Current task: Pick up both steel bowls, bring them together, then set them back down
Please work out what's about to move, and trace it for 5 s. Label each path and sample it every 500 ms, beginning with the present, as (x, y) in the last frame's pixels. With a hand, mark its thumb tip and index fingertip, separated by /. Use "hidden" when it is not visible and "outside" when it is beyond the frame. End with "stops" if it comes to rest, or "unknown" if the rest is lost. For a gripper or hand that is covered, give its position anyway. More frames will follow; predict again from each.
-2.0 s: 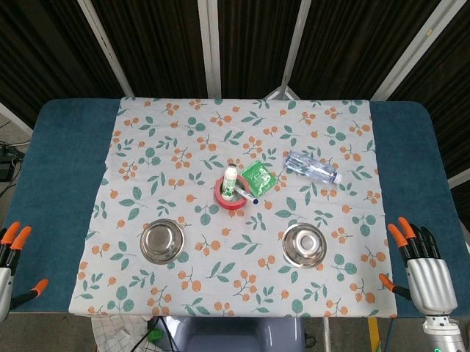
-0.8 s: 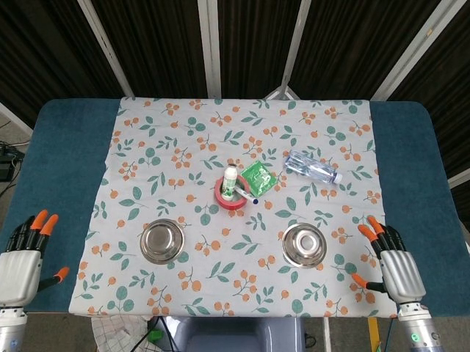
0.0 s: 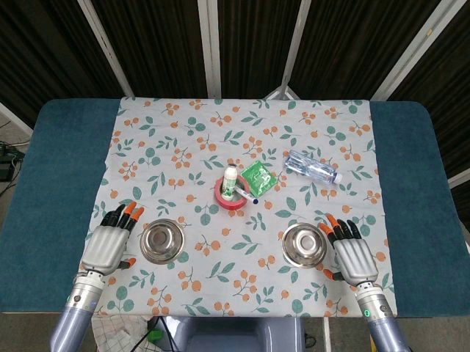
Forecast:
steel bowl: (162, 241) (162, 241) (162, 241) (162, 241) (163, 240) (162, 238) (159, 230) (148, 218) (142, 216) (135, 215) (139, 214)
left hand: (134, 260)/(142, 208) (159, 259)/(172, 211) (166, 260)/(179, 213) (164, 261)/(178, 215) (165, 260)/(179, 214) (164, 259)/(178, 213) (162, 251)/(173, 203) (153, 241)/(159, 190) (148, 241)/(154, 188) (141, 239)/(145, 187) (145, 238)/(148, 186)
right hand: (324, 270)/(320, 224) (312, 267)/(308, 222) (303, 268)/(297, 224) (300, 268)/(295, 225) (297, 267)/(292, 224) (298, 264)/(295, 230) (299, 263)/(297, 232) (302, 267)/(297, 233) (307, 268)/(301, 228) (309, 266)/(304, 225) (309, 270)/(305, 230)

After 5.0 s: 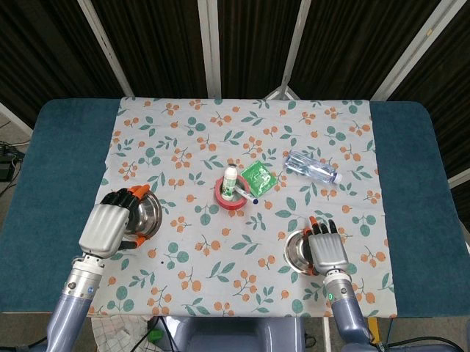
steel bowl: (139, 214) (137, 210) (134, 207) (131, 205) (143, 208) (147, 209) (158, 213) (175, 221) (186, 228) (194, 233) (197, 233)
steel bowl: (306, 252) (306, 251) (305, 249) (300, 245) (302, 225) (300, 207) (284, 207) (259, 220) (240, 225) (228, 231) (230, 235)
left hand: (145, 238)/(148, 186) (144, 234)/(145, 182) (141, 232)/(141, 179) (138, 230)/(137, 177) (151, 235)/(151, 181) (157, 237)/(153, 184) (169, 242)/(163, 188) (185, 251)/(180, 198) (195, 258)/(191, 206) (203, 263)/(200, 210) (205, 261)/(202, 209)
right hand: (309, 270)/(305, 230) (309, 269)/(303, 229) (307, 267)/(301, 227) (303, 265)/(300, 224) (302, 246)/(306, 205) (299, 230)/(303, 184) (286, 233)/(285, 182) (263, 246)/(259, 193) (245, 252)/(242, 197) (233, 258)/(228, 203) (232, 262)/(226, 206)

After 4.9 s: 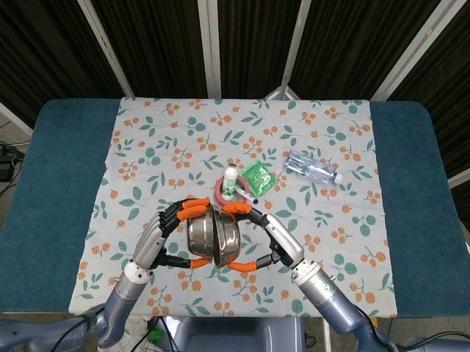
steel bowl: (201, 233) (180, 231) (177, 235) (196, 247) (203, 246) (185, 235) (143, 217) (124, 216) (130, 228) (147, 234) (157, 237)
steel bowl: (226, 238) (243, 225) (242, 230) (229, 242) (229, 245) (249, 234) (282, 216) (293, 223) (291, 238) (291, 241) (299, 239)
left hand: (209, 260)/(206, 209) (190, 262)/(184, 210) (187, 265)/(181, 215) (204, 277)/(202, 227) (209, 275)/(209, 227) (192, 264)/(189, 217) (151, 246)/(150, 199) (129, 241)/(135, 194) (134, 251)/(143, 206) (149, 256)/(160, 212) (159, 258)/(171, 216)
right hand: (228, 265)/(222, 208) (246, 252)/(242, 198) (246, 256)/(240, 202) (234, 268)/(226, 214) (234, 271)/(225, 215) (252, 260)/(245, 204) (285, 241)/(279, 190) (303, 245)/(287, 201) (303, 258)/(282, 221) (300, 259)/(281, 226) (305, 257)/(289, 223)

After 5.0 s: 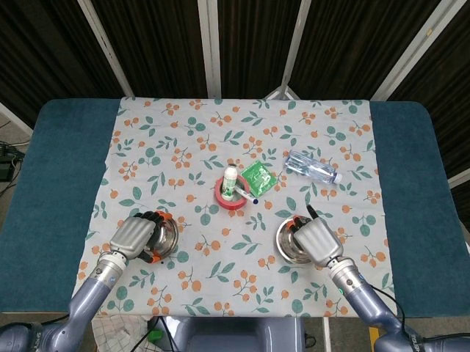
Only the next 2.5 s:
steel bowl: (299, 239) (300, 249) stops
left hand: (159, 258)/(171, 216) (156, 263)/(173, 214) (152, 262)/(169, 213) (96, 271)/(100, 219) (56, 284)/(49, 230) (48, 295)/(34, 241)
right hand: (305, 257)/(289, 223) (305, 261)/(290, 228) (304, 257)/(291, 220) (340, 255)/(337, 212) (371, 268)/(372, 221) (383, 288)/(384, 242)

